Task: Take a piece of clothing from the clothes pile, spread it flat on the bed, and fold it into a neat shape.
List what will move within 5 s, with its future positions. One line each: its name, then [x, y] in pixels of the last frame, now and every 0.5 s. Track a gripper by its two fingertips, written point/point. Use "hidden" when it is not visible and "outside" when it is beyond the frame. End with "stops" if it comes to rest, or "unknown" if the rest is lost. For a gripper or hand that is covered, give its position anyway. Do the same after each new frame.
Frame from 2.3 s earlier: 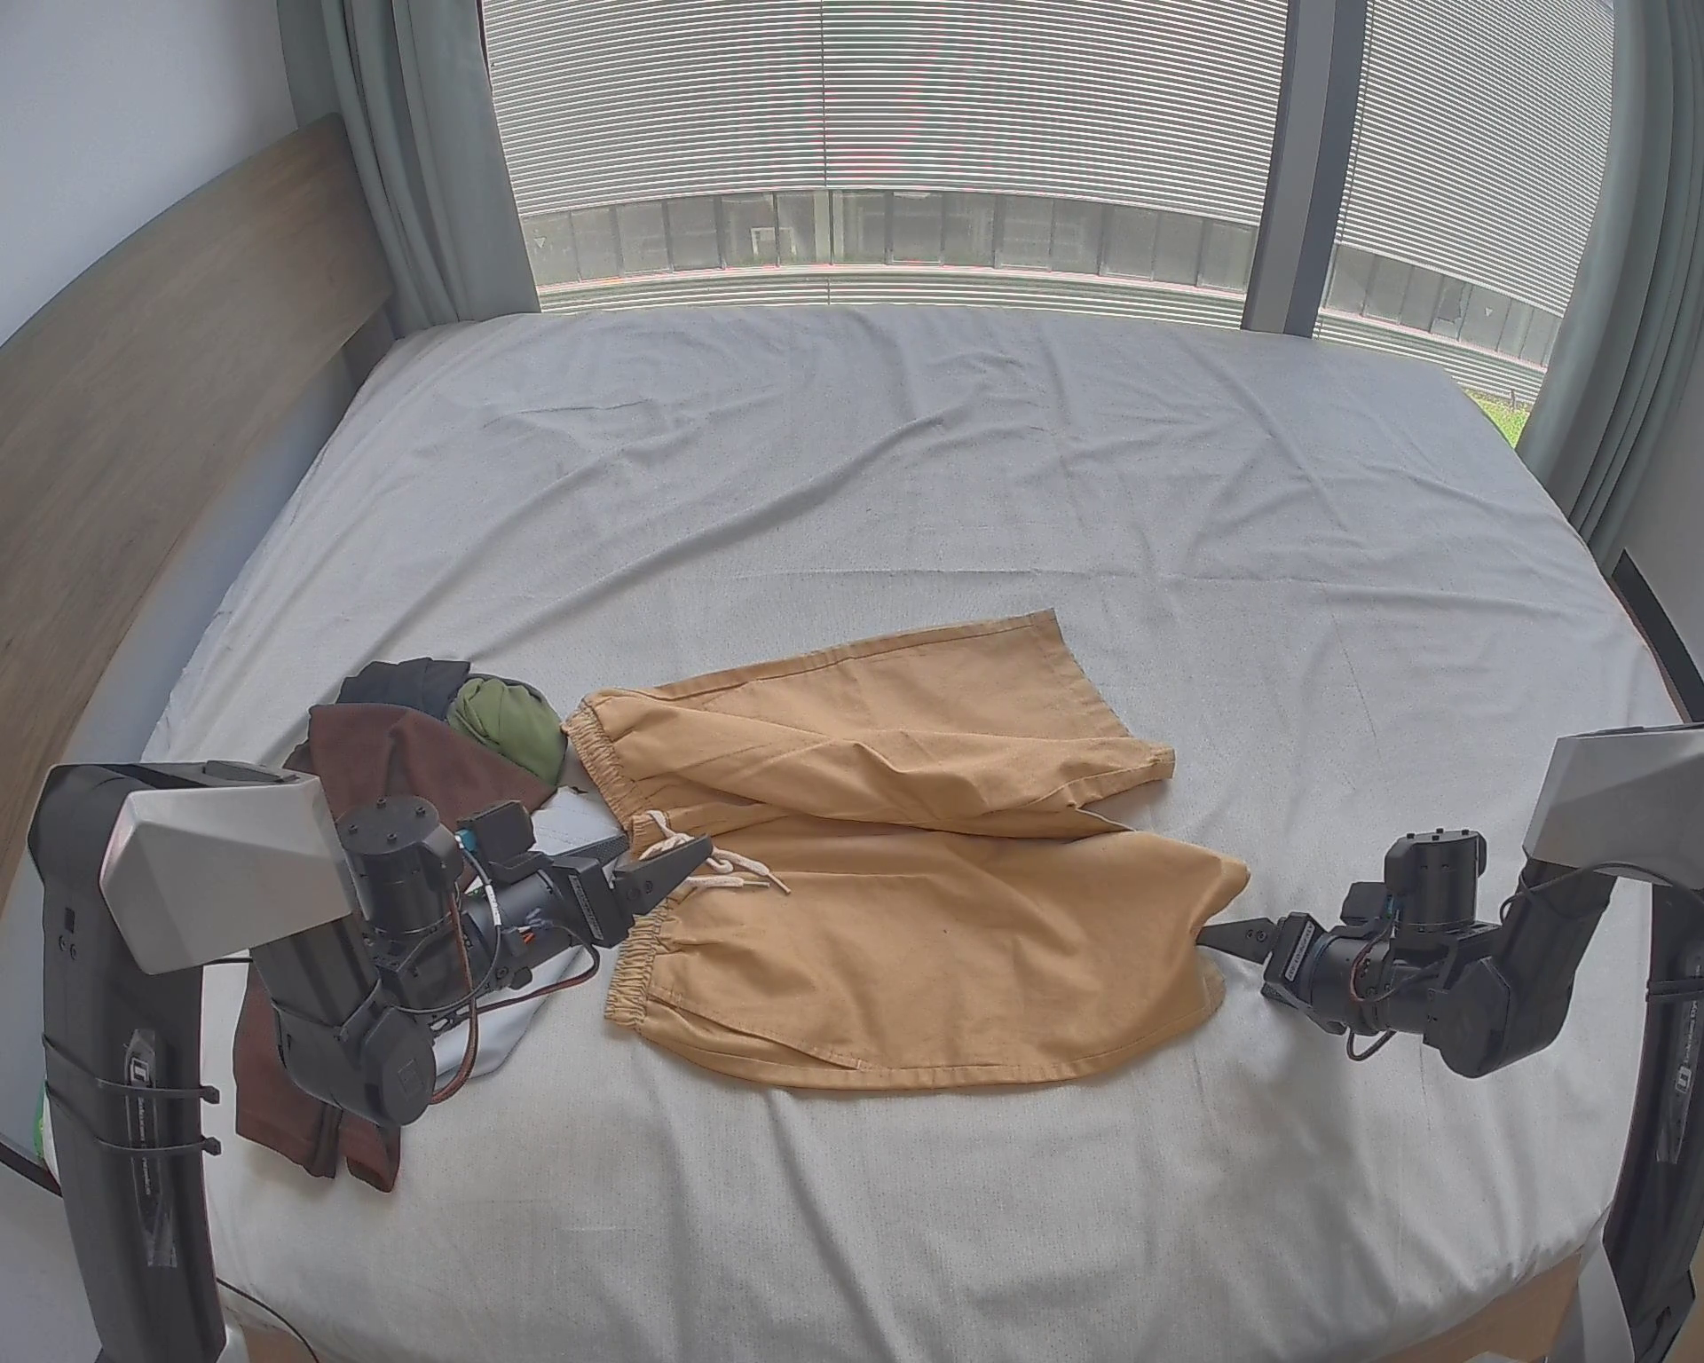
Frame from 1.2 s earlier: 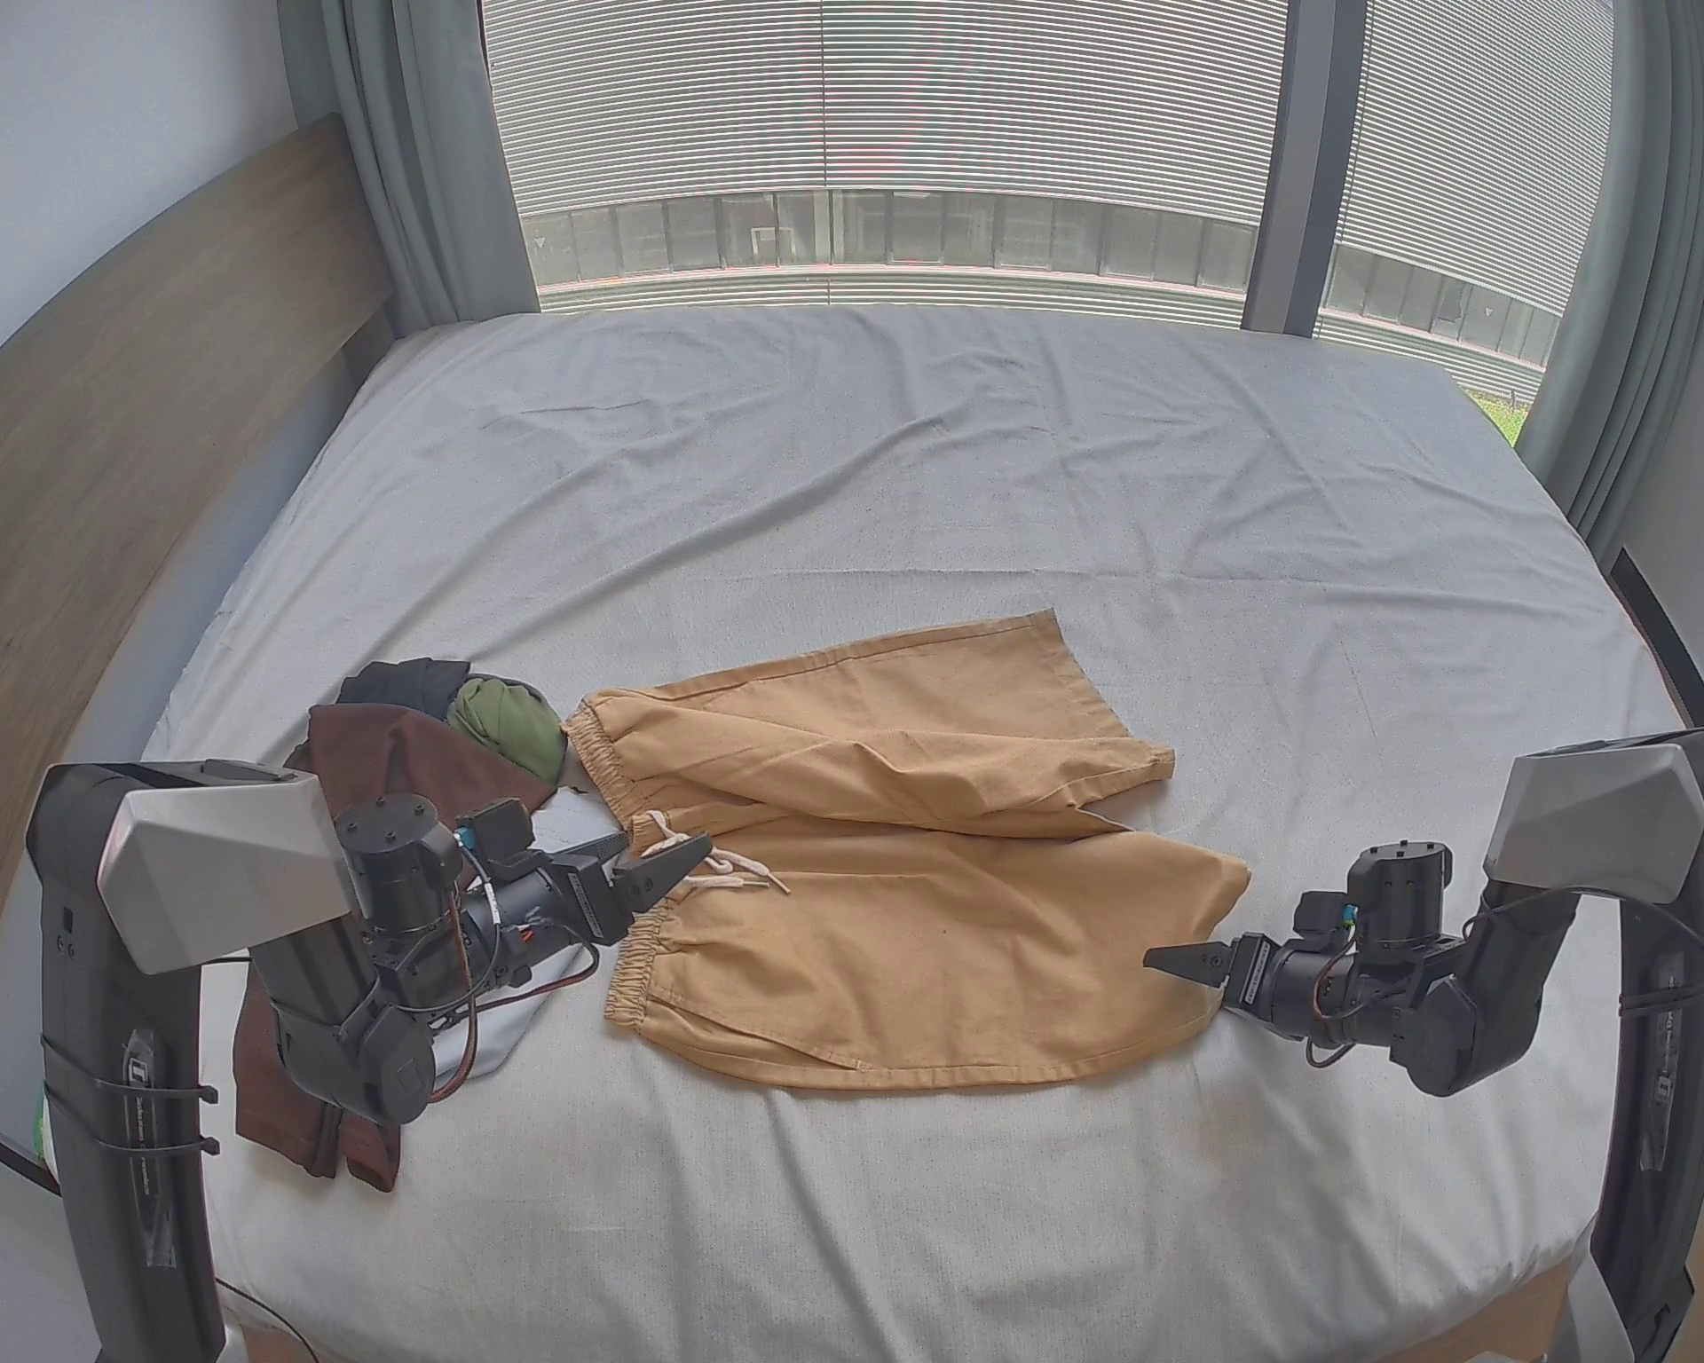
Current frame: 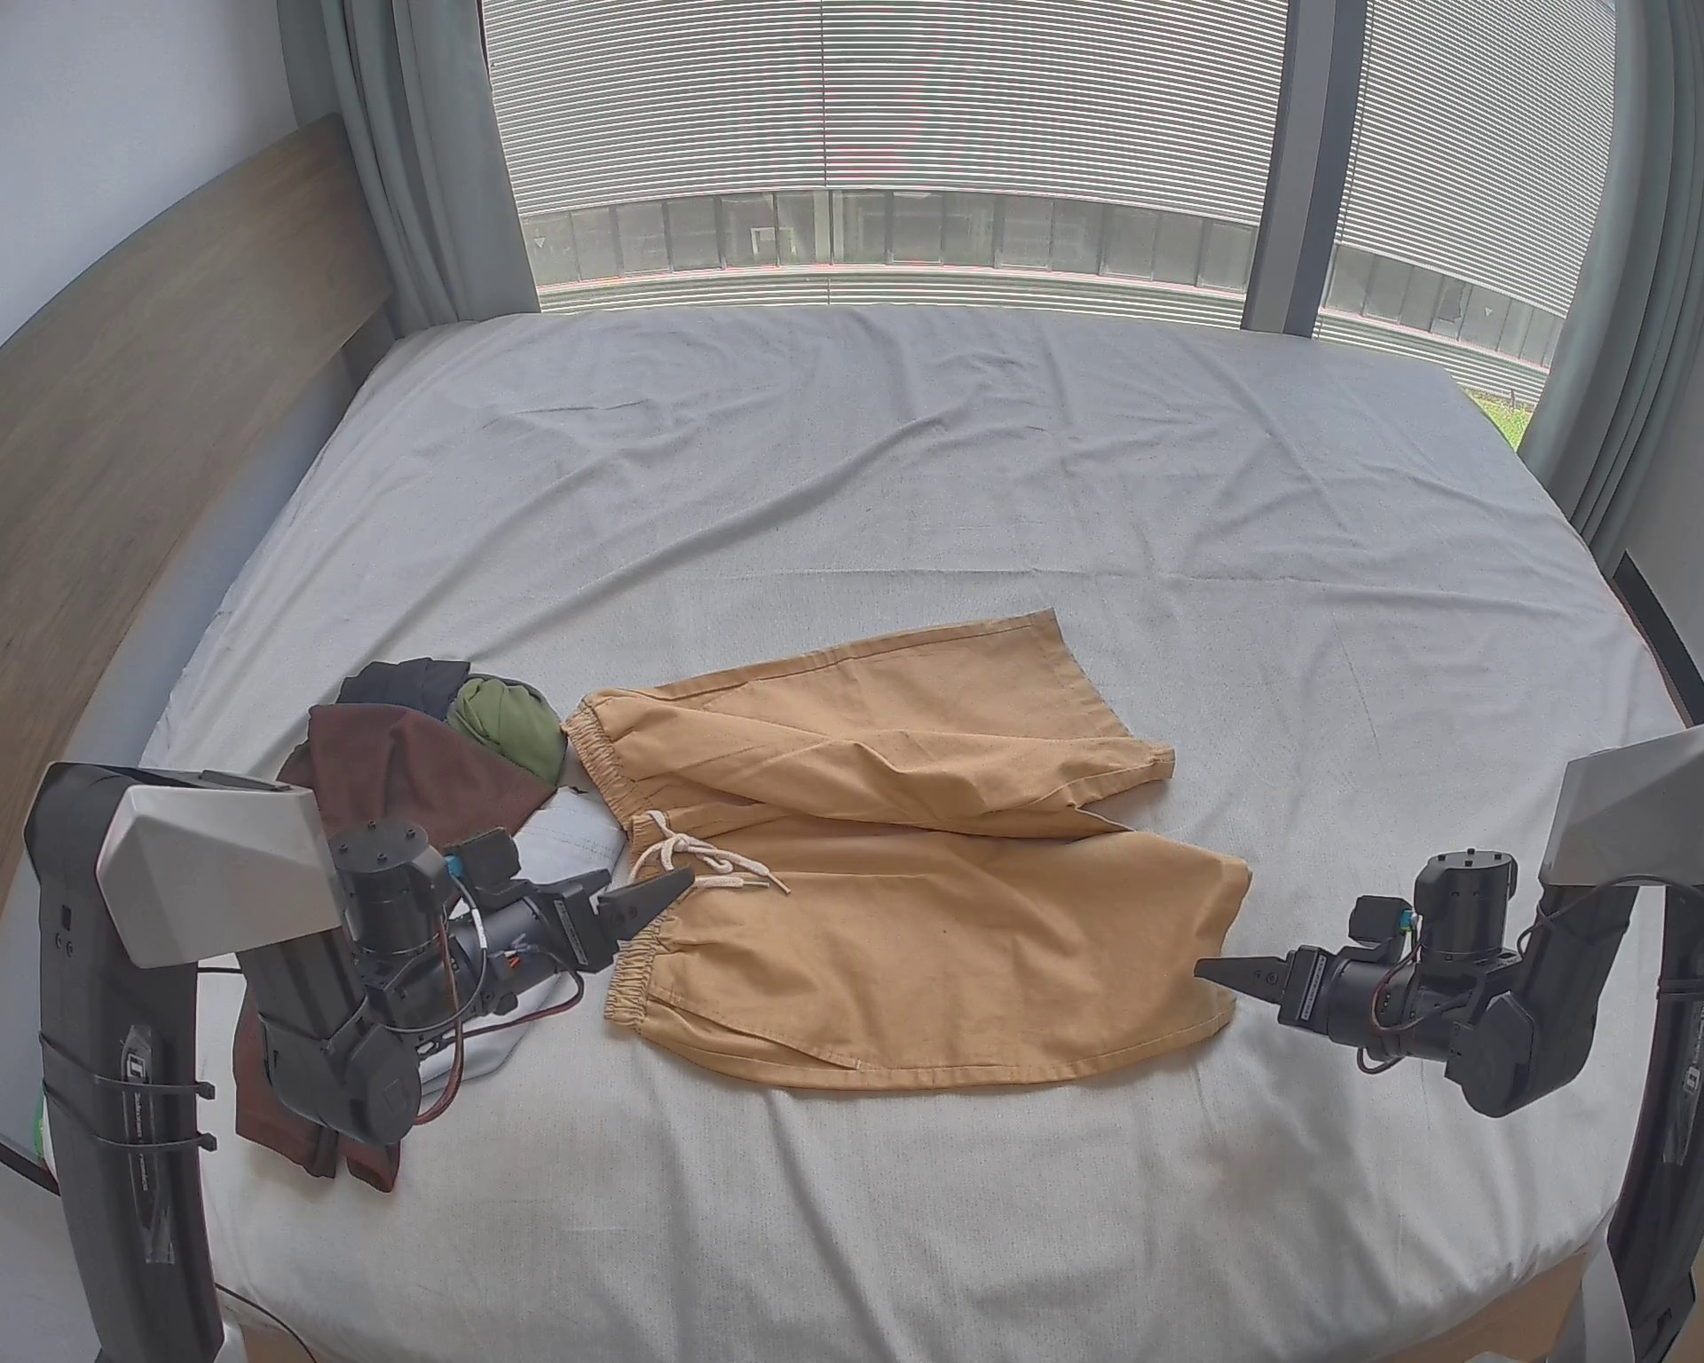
tan drawstring shorts: [900, 868] [900, 868] [900, 868] [893, 875] [887, 881] [887, 881] [887, 881] [892, 879] [896, 896] [900, 911] [905, 916]
robot's left gripper: [608, 867]/[687, 867] [603, 991]/[684, 986] [609, 1005]/[692, 998] [646, 993]/[653, 992] [585, 1013]/[592, 1012] [584, 997]/[590, 996] [586, 996]/[592, 995] [587, 994]/[593, 994] [585, 1042]/[591, 1042] [566, 1050]/[598, 1052] [537, 1034]/[618, 1038]
robot's right gripper: [1202, 959]/[1266, 982] [1203, 931]/[1265, 953] [1202, 934]/[1265, 956] [1202, 936]/[1264, 958] [1195, 975]/[1262, 984] [1148, 1049]/[1218, 1039] [1130, 1069]/[1189, 1057] [1182, 1066]/[1188, 1065] [1210, 1105]/[1216, 1103] [1217, 1129]/[1234, 1123] [1224, 992]/[1294, 977]

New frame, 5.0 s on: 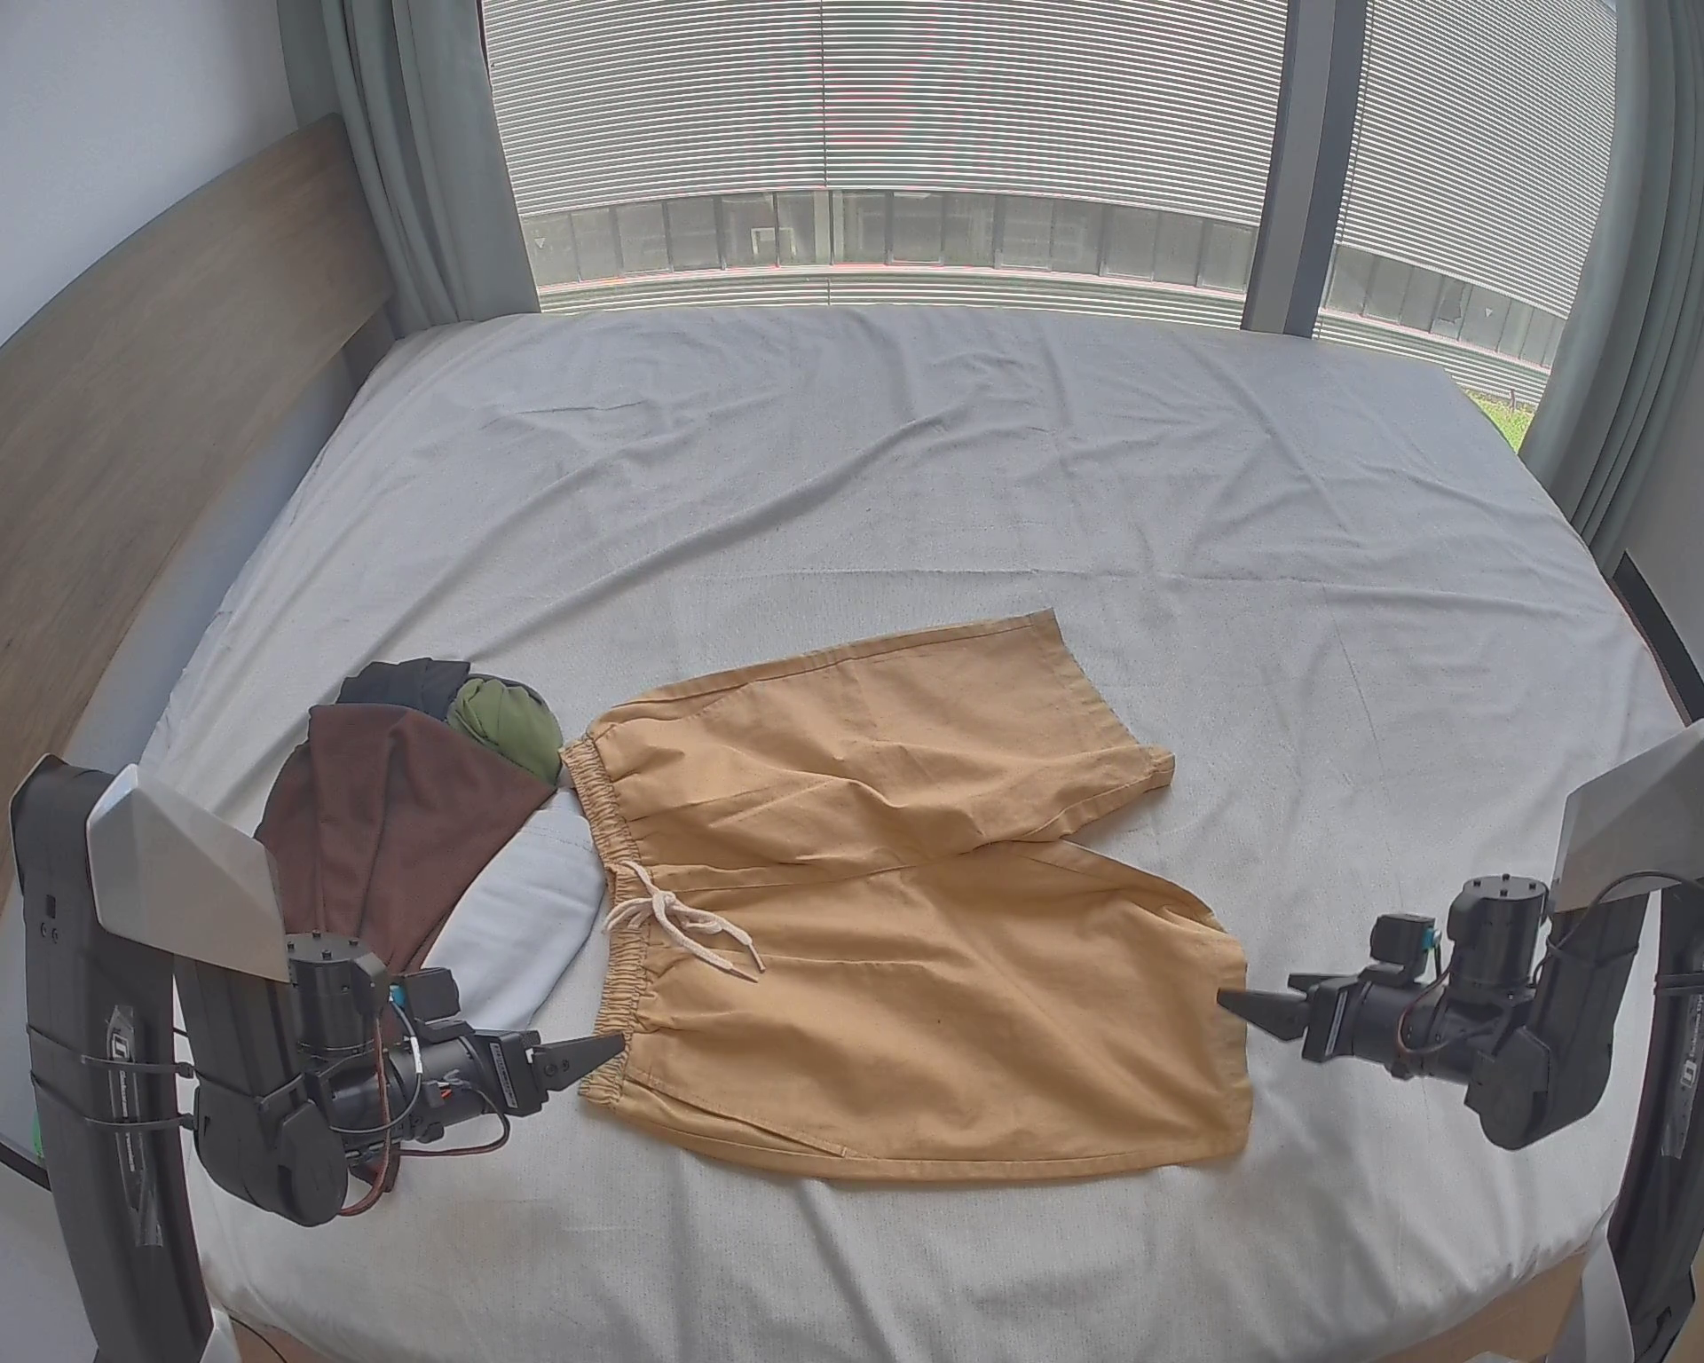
robot's left gripper: [537, 1034]/[618, 1038] [540, 1032]/[621, 1037] [544, 1031]/[624, 1037] [544, 1032]/[625, 1038] [549, 1036]/[630, 1042] [550, 1041]/[631, 1048] [549, 1059]/[631, 1067] [578, 1079]/[661, 1088] [598, 1074]/[659, 1079] [624, 1076]/[630, 1077] [623, 1077]/[629, 1077]
robot's right gripper: [1224, 992]/[1294, 977] [1210, 879]/[1278, 881] [1160, 884]/[1231, 880] [1180, 883]/[1191, 883] [1193, 841]/[1196, 841] [1194, 796]/[1198, 796] [1170, 818]/[1247, 817] [1187, 849]/[1267, 835] [1194, 860]/[1274, 845] [1195, 978]/[1277, 955] [1187, 1094]/[1268, 1068]

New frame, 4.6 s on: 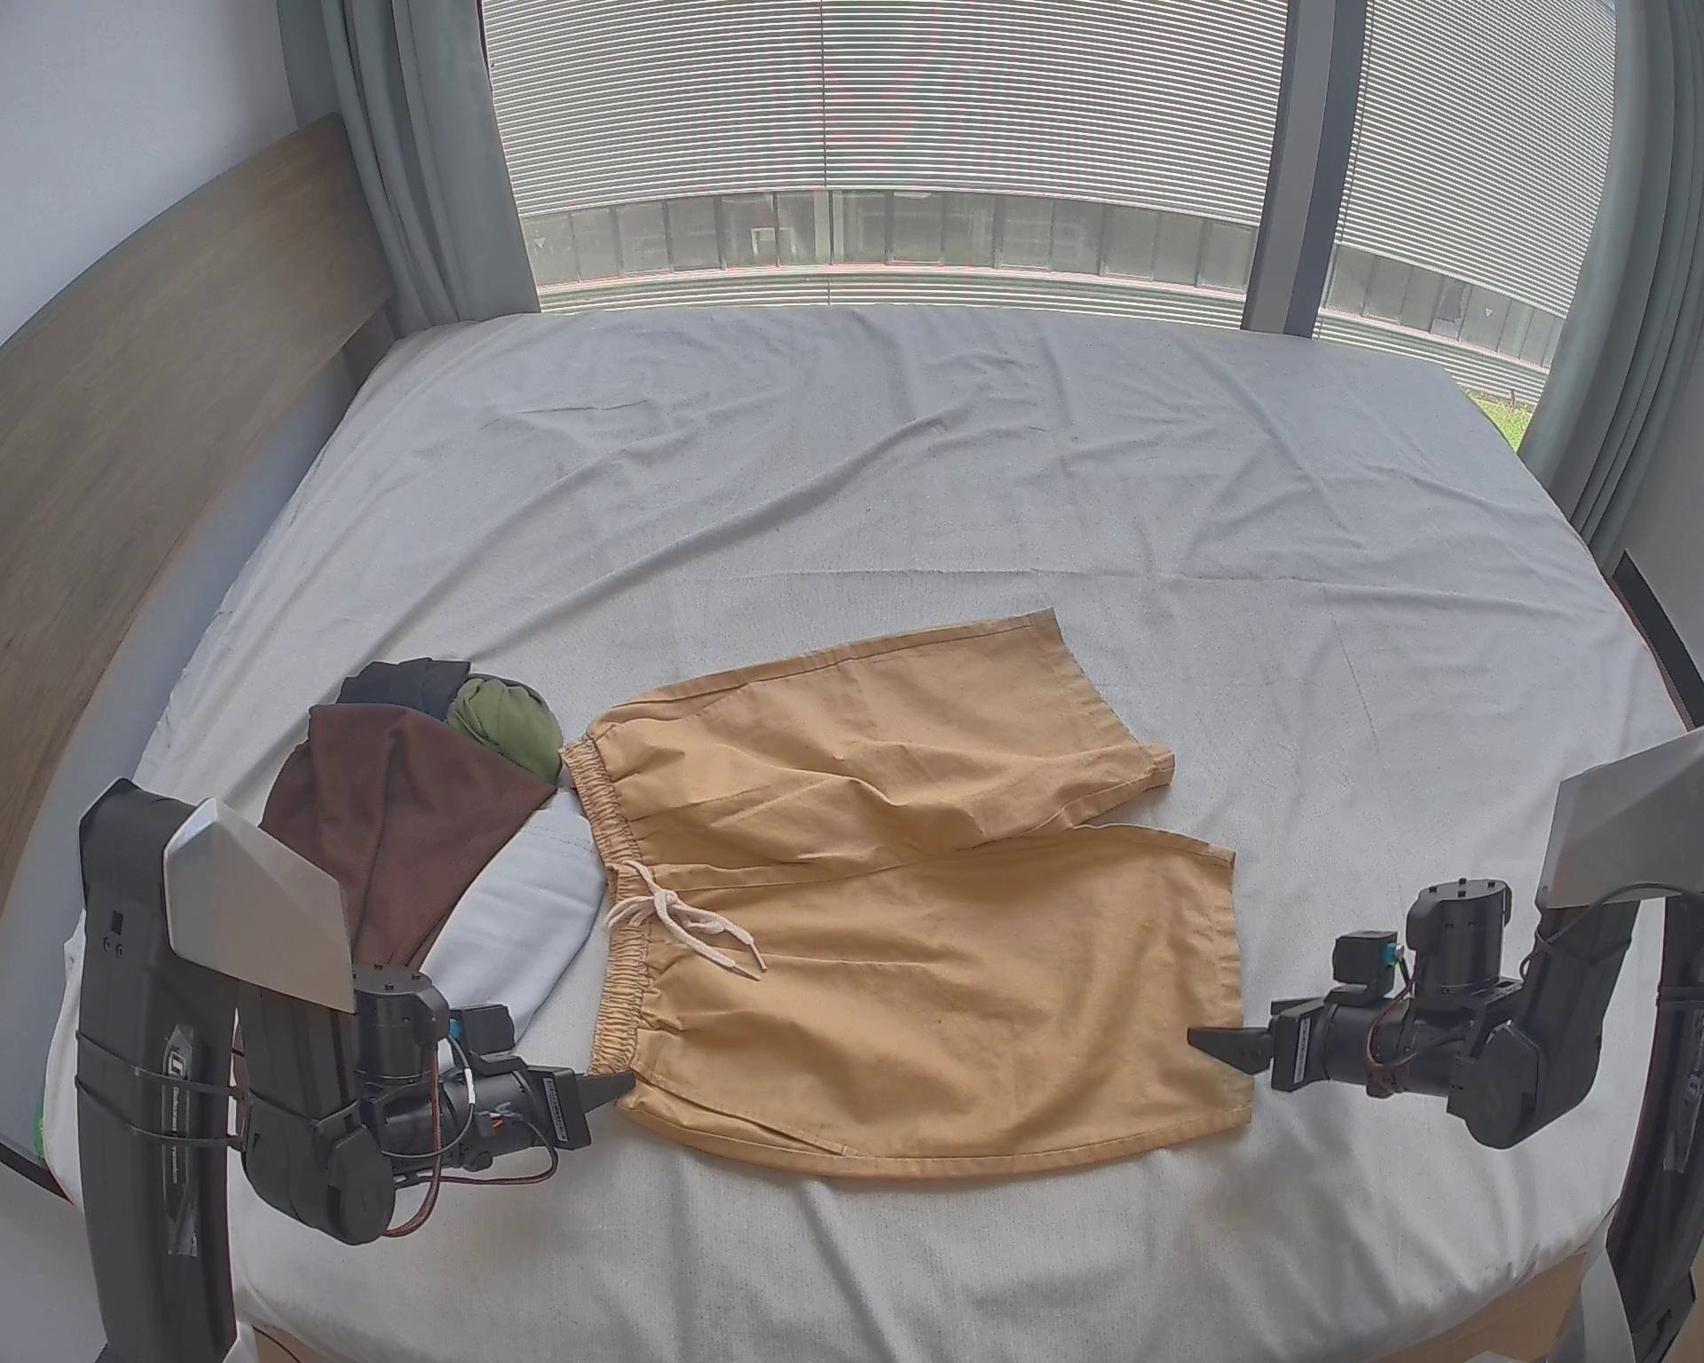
tan drawstring shorts: [911, 910] [911, 910] [909, 910] [906, 908] [903, 906] [901, 935] [898, 955] [896, 929] [893, 892] [893, 860] [897, 833]
robot's left gripper: [623, 1077]/[630, 1077] [622, 1076]/[629, 1076] [622, 1074]/[628, 1074] [616, 1071]/[623, 1071] [600, 1069]/[606, 1070] [585, 1118]/[591, 1120] [578, 1172]/[584, 1174] [581, 1100]/[588, 1102] [577, 984]/[584, 985] [571, 954]/[578, 954] [564, 916]/[570, 916]
robot's right gripper: [1194, 1020]/[1276, 995] [1182, 1097]/[1262, 1071] [1168, 1109]/[1245, 1092] [1200, 1107]/[1209, 1106] [1213, 1105]/[1219, 1104] [1226, 1144]/[1233, 1141] [1243, 1168]/[1250, 1164] [1248, 1087]/[1254, 1084] [1246, 947]/[1253, 944] [1252, 913]/[1259, 911] [1253, 782]/[1258, 784]

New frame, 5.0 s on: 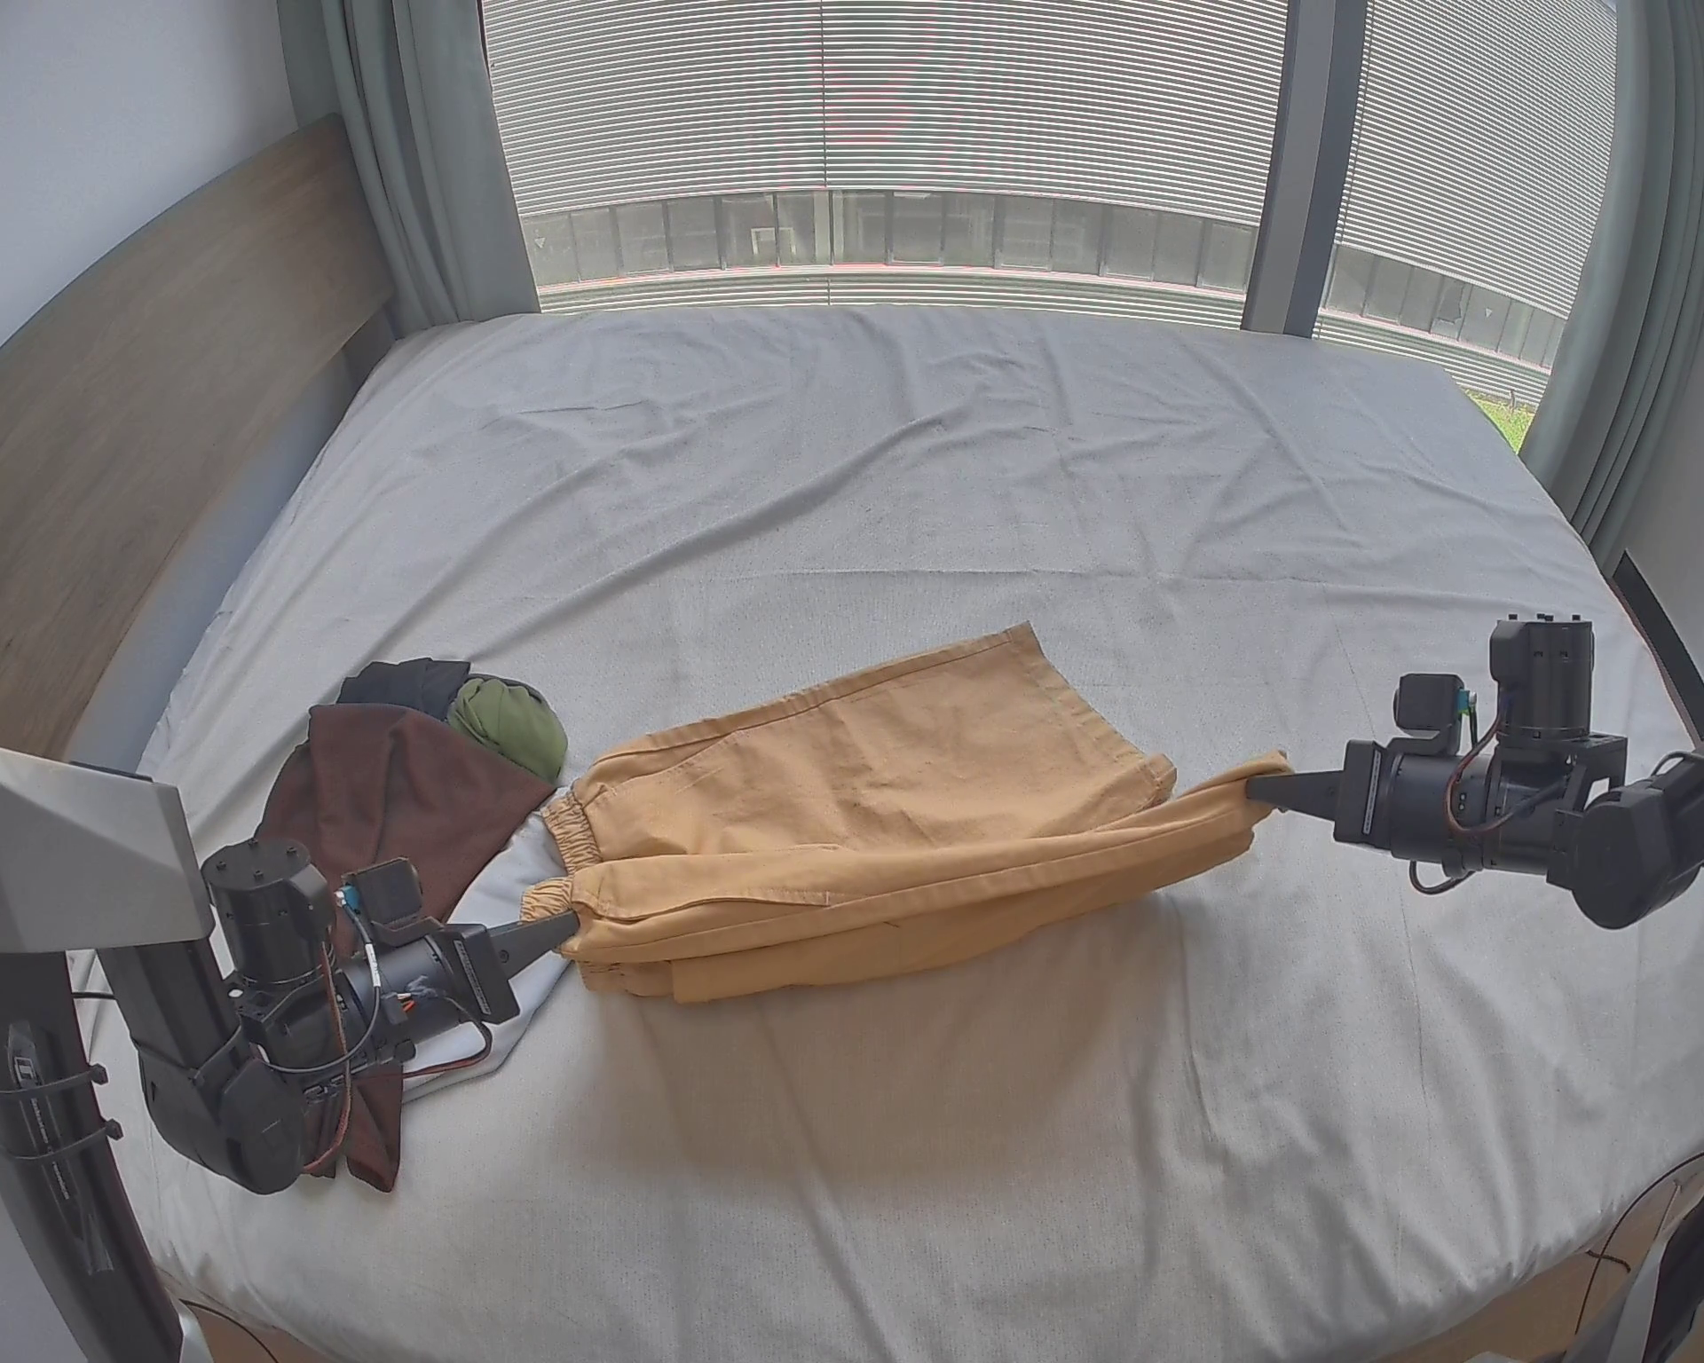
tan drawstring shorts: [897, 833] [911, 820] [911, 809] [897, 799] [891, 794] [889, 798] [880, 806] stops
robot's left gripper: [564, 916]/[570, 916] [556, 871]/[562, 869] [558, 852]/[564, 850] [552, 826]/[558, 823] [553, 820]/[559, 816] [552, 816]/[558, 813] [501, 820]/[574, 774] [493, 803]/[566, 756] [502, 787]/[577, 743] [520, 805]/[602, 776] [529, 824]/[615, 800]
robot's right gripper: [1253, 782]/[1258, 784] [1233, 716]/[1239, 719] [1206, 659]/[1211, 662] [1159, 619]/[1165, 622] [1126, 608]/[1132, 611] [1114, 603]/[1121, 605] [1076, 570]/[1148, 598] [1090, 596]/[1165, 625] [1125, 615]/[1204, 636] [1131, 682]/[1206, 695] [1109, 776]/[1180, 787]

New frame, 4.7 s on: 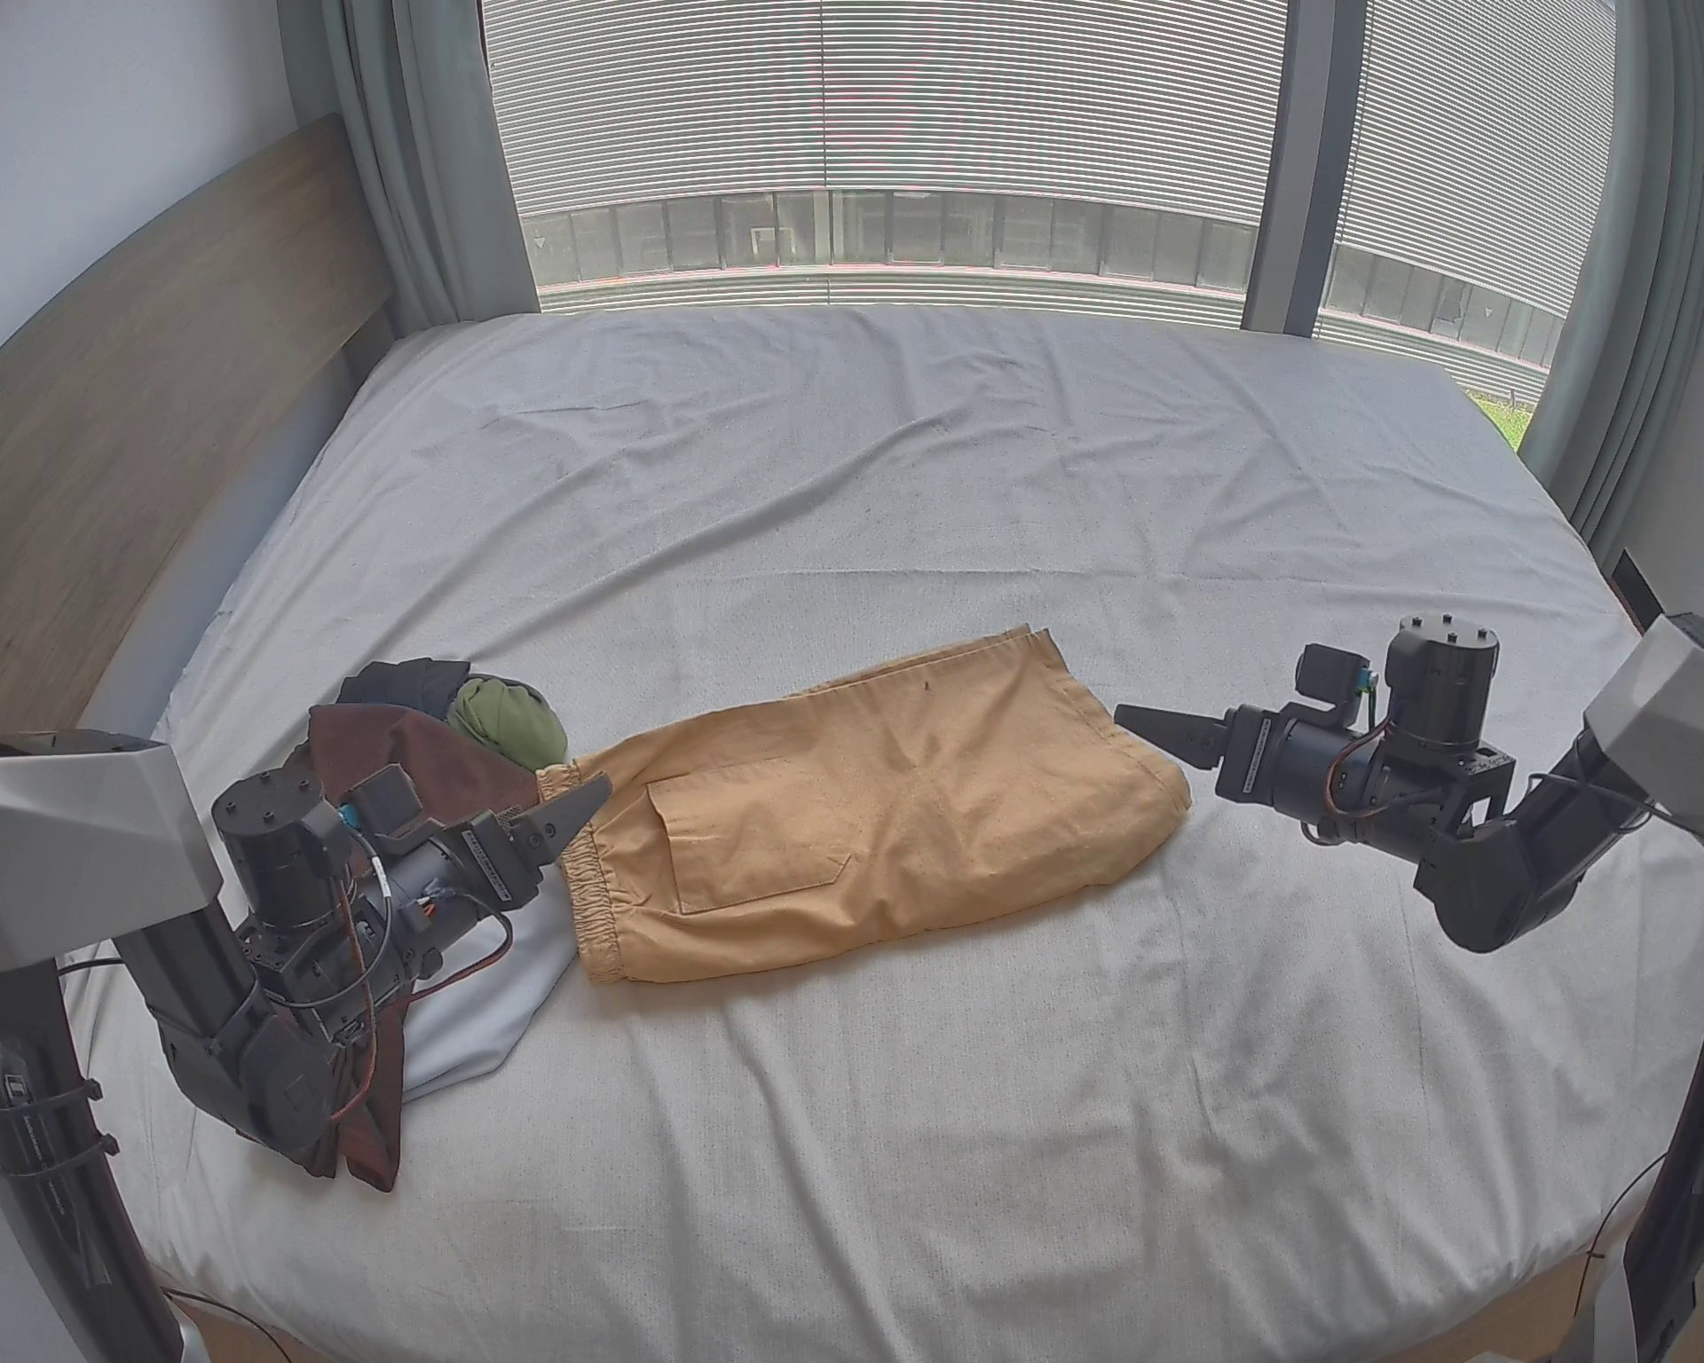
tan drawstring shorts: [873, 809] [873, 809] [873, 809] [873, 809] [873, 809] [875, 810] [879, 812] [899, 832] [937, 868] [1001, 948] [1042, 1005]
robot's right gripper: [1123, 704]/[1196, 717] [1102, 813]/[1173, 823] [1085, 858]/[1156, 870] [1054, 852]/[1128, 866] [988, 839]/[1067, 850] [975, 834]/[1055, 845] [1019, 854]/[1024, 854] [1033, 856]/[1039, 856] [1087, 909]/[1093, 909] [1163, 1029]/[1170, 1028] [1221, 1083]/[1228, 1082]

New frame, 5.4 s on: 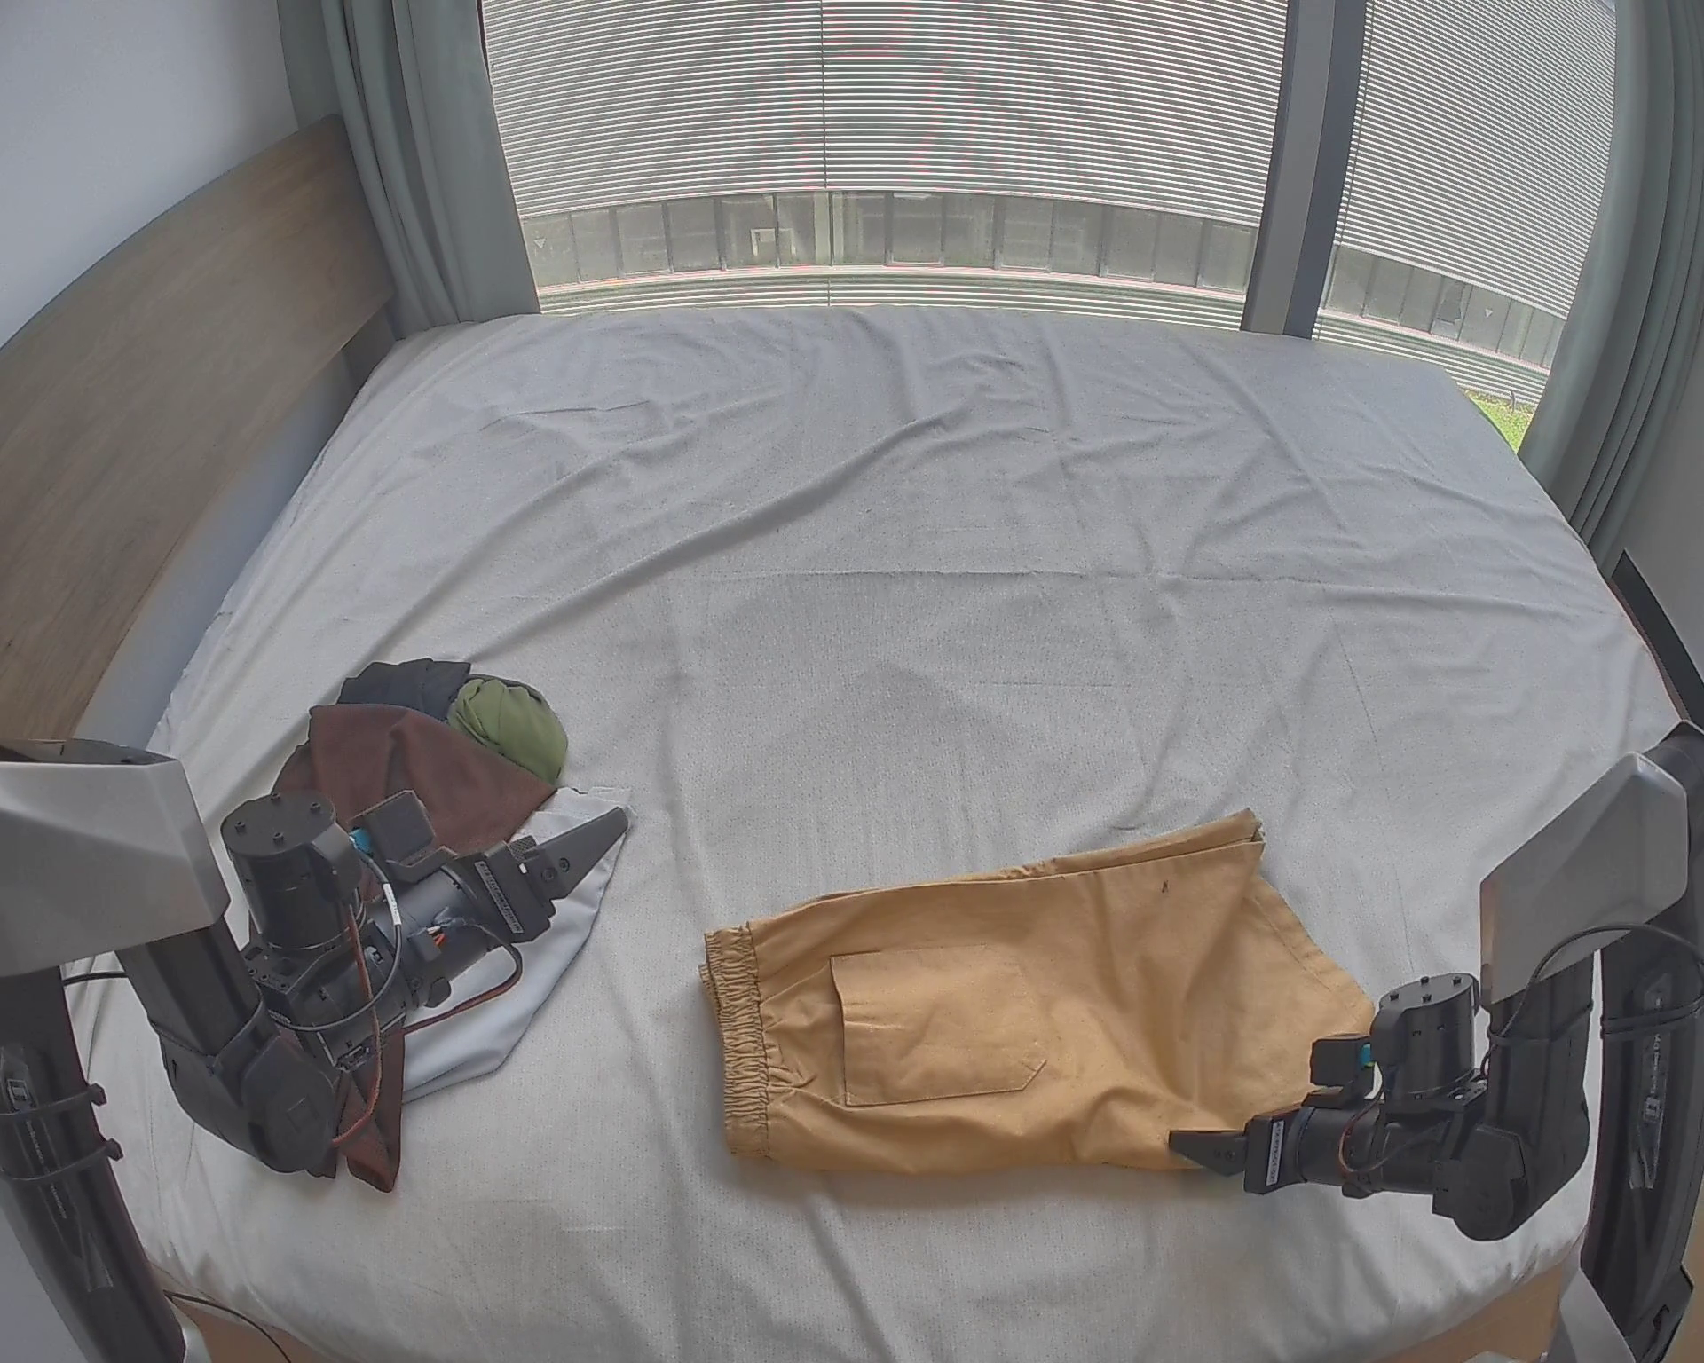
tan drawstring shorts: [1044, 1012] [1044, 1012] [1044, 1012] [1044, 1012] [1044, 1012] [1044, 1012] [1044, 1012] [1044, 1012] [1009, 1006] [969, 1006] [929, 1006]
robot's left gripper: [531, 839]/[617, 816] [552, 884]/[637, 868] [577, 922]/[663, 910] [643, 1008]/[733, 1003] [680, 1045]/[771, 1042] [711, 1055]/[801, 1053] [746, 1036]/[832, 1025] [766, 1030]/[823, 1019] [739, 1014]/[750, 1011] [653, 995]/[664, 991] [591, 988]/[600, 984]
robot's right gripper: [1177, 1127]/[1260, 1106] [1135, 1222]/[1224, 1183] [1063, 1260]/[1136, 1193] [1097, 1035]/[1160, 980] [1116, 1007]/[1178, 957] stops

